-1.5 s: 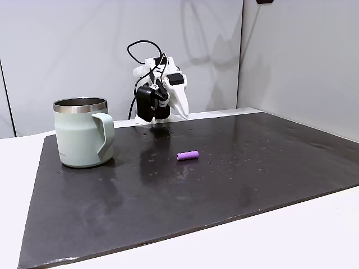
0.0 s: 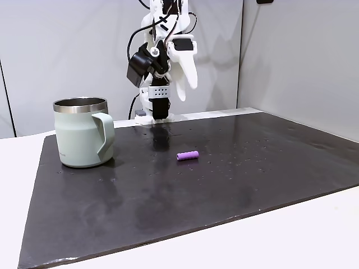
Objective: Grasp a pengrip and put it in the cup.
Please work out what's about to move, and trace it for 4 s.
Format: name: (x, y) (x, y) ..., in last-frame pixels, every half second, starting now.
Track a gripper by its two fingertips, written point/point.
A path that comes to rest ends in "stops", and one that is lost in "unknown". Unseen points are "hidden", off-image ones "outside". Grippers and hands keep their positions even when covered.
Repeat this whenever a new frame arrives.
purple pen grip: (187, 156) (187, 154) (186, 153) (185, 152) (186, 105) (174, 65) (127, 49) hidden hidden
white robot gripper: (194, 87)/(183, 100) (191, 109)/(183, 117) (188, 132)/(184, 134) (186, 154)/(185, 151) (187, 106)/(186, 104) (174, 65)/(173, 66) (126, 48)/(128, 50) (101, 34)/(109, 51) (75, 21)/(90, 51)

